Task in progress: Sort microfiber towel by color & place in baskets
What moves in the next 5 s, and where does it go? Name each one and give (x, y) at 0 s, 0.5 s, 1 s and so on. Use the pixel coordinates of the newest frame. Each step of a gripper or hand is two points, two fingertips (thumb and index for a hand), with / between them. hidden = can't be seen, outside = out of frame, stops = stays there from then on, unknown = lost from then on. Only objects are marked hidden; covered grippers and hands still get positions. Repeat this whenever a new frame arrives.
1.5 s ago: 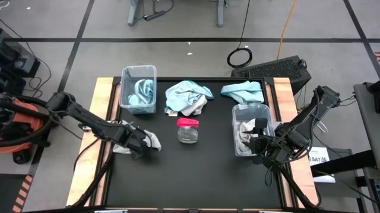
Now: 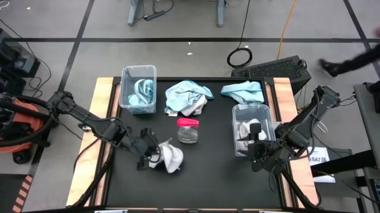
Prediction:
white towel with tag: (167, 156) (178, 162) (188, 168) (200, 169) (203, 171) (204, 169) (213, 158) (228, 147) (242, 138) (248, 134) (247, 135)
passerby's hand: outside outside (226, 9)/(229, 12) (186, 13)/(190, 18) (100, 11)/(106, 15) outside outside outside outside outside outside
robot's left gripper: (159, 153)/(159, 153) (168, 159)/(168, 159) (181, 162)/(181, 162) (194, 162)/(194, 163) (206, 166)/(205, 166) (209, 158)/(208, 161) (209, 145)/(206, 157) (206, 145)/(203, 157) (200, 145)/(197, 157) (192, 147)/(189, 159) (182, 148)/(179, 158)
robot's right gripper: (238, 150)/(237, 140) (234, 158)/(232, 148) (228, 167)/(225, 155) (213, 170)/(210, 155) (205, 173)/(201, 159) (204, 167)/(203, 164) (214, 156)/(213, 155) (232, 137)/(232, 136) (246, 127)/(246, 127) (253, 126)/(253, 125) (253, 129)/(253, 128)

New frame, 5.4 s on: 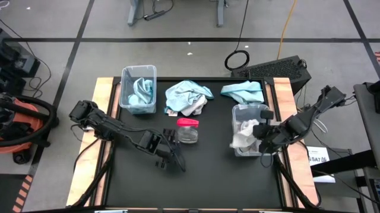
light blue towel: (186, 95) (186, 95) (186, 95) (186, 95) (186, 95) (186, 95) (186, 95) (186, 96) (185, 95) (175, 90) (160, 83)
robot's left gripper: (176, 144)/(173, 155) (173, 133)/(171, 143) (171, 120)/(170, 131) (173, 113)/(173, 124) (173, 108)/(173, 118) (173, 99)/(174, 109) (175, 97)/(176, 106) (174, 101)/(174, 106) (172, 99)/(172, 99) (169, 82)/(169, 82) (149, 55)/(149, 55)
robot's right gripper: (253, 132)/(253, 131) (252, 136)/(252, 135) (249, 139)/(250, 138) (250, 141)/(250, 139) (250, 144)/(251, 137) (251, 142)/(252, 133) (250, 143)/(251, 133) stops

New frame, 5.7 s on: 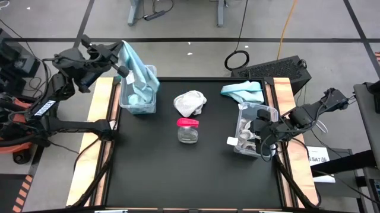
light blue towel: (138, 72) (140, 76) (141, 79) (142, 84) (141, 88) (140, 91) (140, 92) (140, 91) stops
robot's left gripper: (123, 41)/(123, 41) (113, 46)/(113, 46) (127, 56)/(127, 56) (127, 63)/(127, 63) (130, 67)/(130, 67) (134, 82)/(134, 82) (139, 92)/(140, 93) (139, 89)/(142, 92) (139, 80)/(142, 85) (153, 94)/(154, 100) (163, 118)/(162, 124)
robot's right gripper: (248, 140)/(248, 130) (248, 140)/(248, 130) (247, 140)/(248, 130) (247, 141)/(247, 131) (248, 143)/(248, 133) (248, 144)/(248, 133) (248, 144)/(248, 133) (248, 144)/(248, 133) (245, 144)/(245, 134) (240, 139)/(240, 128) (231, 127)/(232, 116)

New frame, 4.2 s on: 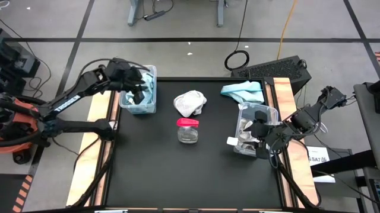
white towel: (190, 103) (190, 103) (190, 103) (190, 103) (190, 103) (190, 103) (190, 103) (188, 101) (192, 99) (207, 102) (233, 107)
robot's left gripper: (145, 83)/(147, 88) (158, 104)/(158, 110) (164, 125)/(163, 131) (165, 136)/(164, 142) (168, 146)/(166, 152) (172, 153)/(171, 160) (174, 154)/(172, 160) (174, 153)/(173, 159) stops
robot's right gripper: (244, 142)/(243, 132) (236, 136)/(236, 125) (227, 119)/(229, 108) (213, 105)/(214, 95) (201, 99)/(202, 90) (196, 107)/(196, 98) (196, 111)/(196, 103) (195, 100)/(195, 99) (196, 93)/(196, 93) (212, 84)/(212, 84) (244, 87)/(244, 87)

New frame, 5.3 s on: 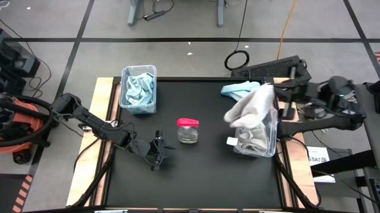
white towel: (251, 108) (256, 116) (250, 120) (247, 122) (248, 124) (251, 125) (253, 127) (254, 130) stops
robot's right gripper: (265, 86)/(265, 86) (273, 96)/(273, 96) (260, 112)/(260, 112) (250, 123)/(250, 123) (250, 130)/(250, 130) (252, 134)/(252, 134) (254, 135)/(255, 129) (249, 112)/(252, 104) (239, 94)/(243, 85) (234, 88)/(238, 82) (232, 93)/(237, 87)

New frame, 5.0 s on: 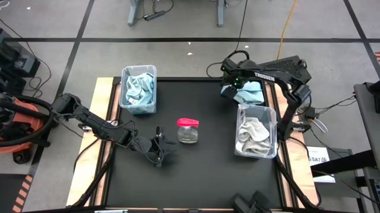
light blue towel: (244, 92) (244, 92) (241, 93) (239, 93) (229, 94) (219, 99) (214, 105) (216, 107) (213, 113) (211, 119) (200, 112)
robot's left gripper: (177, 145)/(176, 151) (176, 145)/(176, 151) (176, 145)/(176, 151) (178, 145)/(178, 151) (180, 142)/(180, 149) (178, 142)/(178, 149) (182, 120)/(184, 138) (193, 105)/(195, 125) (212, 108)/(213, 127) (210, 116)/(210, 117) (193, 101)/(194, 102)
robot's right gripper: (232, 93)/(237, 87) (234, 96)/(238, 91) (235, 98)/(236, 96) (234, 93)/(234, 93) (231, 88)/(231, 88) (226, 93)/(226, 92) (221, 99)/(221, 99) (222, 106)/(222, 106) (213, 117)/(213, 117) (214, 122)/(214, 121) (218, 125)/(216, 120)

